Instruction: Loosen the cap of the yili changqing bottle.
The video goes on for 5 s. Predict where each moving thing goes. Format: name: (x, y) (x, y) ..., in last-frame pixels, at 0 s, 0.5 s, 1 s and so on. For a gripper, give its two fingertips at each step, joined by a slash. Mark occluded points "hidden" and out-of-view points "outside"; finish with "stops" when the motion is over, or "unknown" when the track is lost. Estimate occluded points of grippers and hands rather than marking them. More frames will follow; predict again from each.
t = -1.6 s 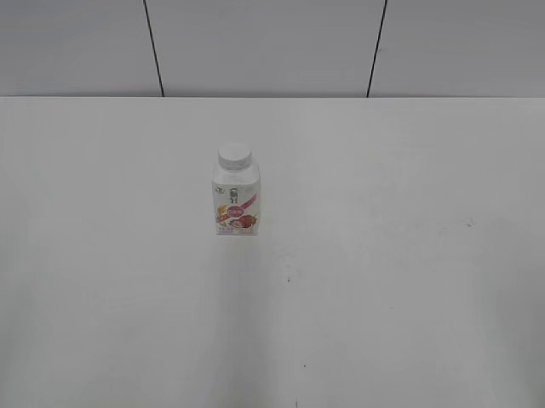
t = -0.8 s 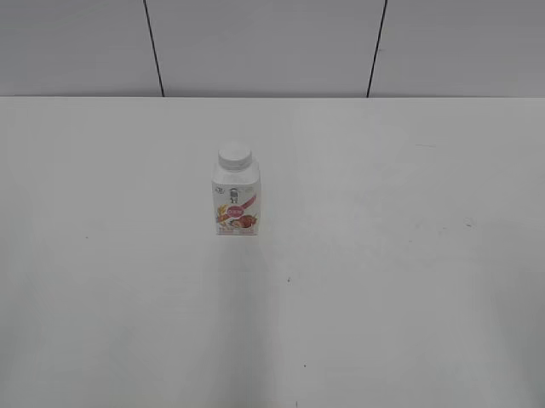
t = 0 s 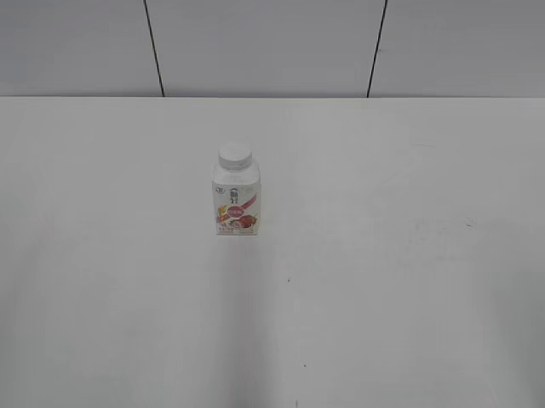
white yogurt bottle: (236, 196) (236, 196) (236, 196) (236, 196) (236, 196) (236, 196) (236, 196) (236, 196) (236, 196) (236, 196) (263, 199)
white bottle cap: (235, 155) (235, 155) (235, 155) (235, 155) (235, 155) (235, 155) (235, 155) (235, 155) (235, 155) (235, 155) (263, 156)
robot's left gripper: outside outside outside (46, 95)/(72, 104) (114, 147)/(131, 160) (145, 182)/(164, 202) (178, 187)/(187, 211) (224, 197)/(227, 220) (242, 207)/(243, 231) (243, 208)/(244, 226) (265, 211)/(267, 228)

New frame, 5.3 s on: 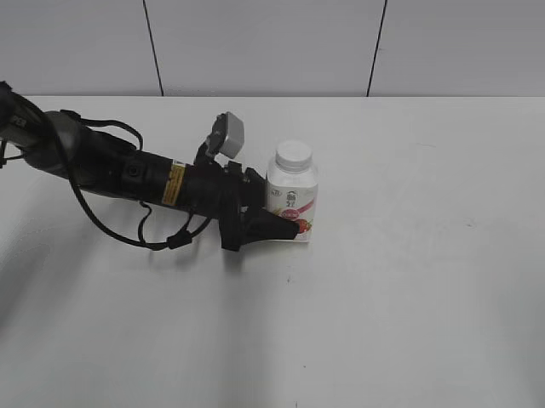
white yogurt bottle: (291, 200) (302, 208) stops
white bottle cap: (294, 155) (304, 166) stops
robot's left gripper: (294, 211)/(297, 230) (304, 217)/(309, 237) (305, 218)/(310, 238) (305, 219)/(310, 240) stops
robot's right gripper: outside outside outside outside outside outside outside (531, 136)/outside (400, 129)/(457, 143) (307, 139)/(356, 146) (293, 153)/(339, 160)

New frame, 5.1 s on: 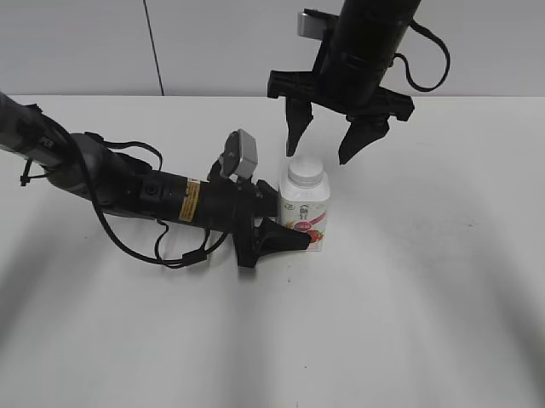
robot's right gripper: (291, 153)/(337, 160) (284, 149)/(330, 155) (287, 163)/(328, 168) (284, 168)/(326, 173) (285, 172)/(322, 176) (287, 172)/(320, 175) (288, 173)/(320, 173) (290, 176)/(318, 169) (294, 181)/(309, 165) (300, 184)/(304, 163) (309, 185)/(302, 162)

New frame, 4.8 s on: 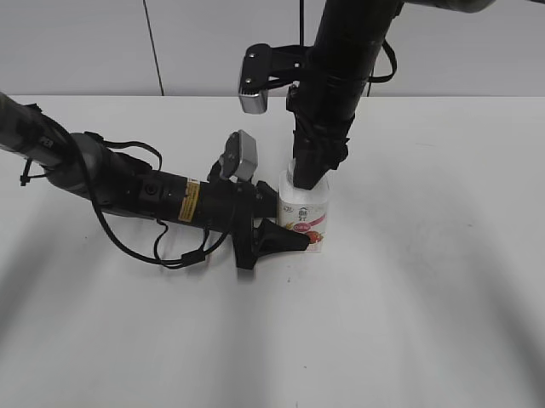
robot's right gripper: (305, 185)/(302, 162) (310, 185)/(302, 162) (309, 185)/(301, 162) (304, 189)/(297, 160) (300, 187)/(300, 157) (289, 165)/(312, 144) (284, 155)/(325, 152) (286, 158)/(329, 158) (282, 176)/(324, 177) (280, 184)/(322, 185) (289, 184)/(321, 184)

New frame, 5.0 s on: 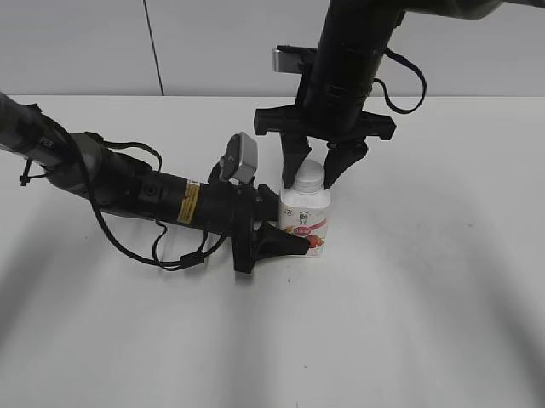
robot's right gripper: (288, 184)/(321, 184) (294, 189)/(319, 178) (305, 194)/(308, 172) (310, 194)/(302, 171) (310, 194)/(302, 171) (304, 198)/(297, 168) (303, 189)/(297, 156) (289, 164)/(310, 138) (281, 150)/(327, 149) (285, 159)/(332, 160) (283, 162)/(331, 166)

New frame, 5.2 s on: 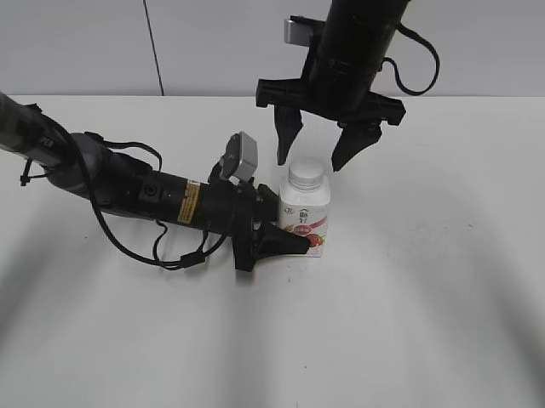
white bottle cap: (306, 173) (306, 173) (307, 170) (307, 169) (307, 169) (306, 170) (306, 170) (306, 168) (305, 156) (357, 129) (452, 151)
robot's right gripper: (283, 162)/(331, 167) (277, 173)/(325, 179) (287, 174)/(321, 178) (289, 175)/(322, 177) (295, 182)/(318, 170) (304, 186)/(312, 166) (309, 187)/(308, 164) (310, 187)/(306, 164) (309, 174)/(308, 150) (342, 144)/(359, 127) (436, 159)/(464, 155)

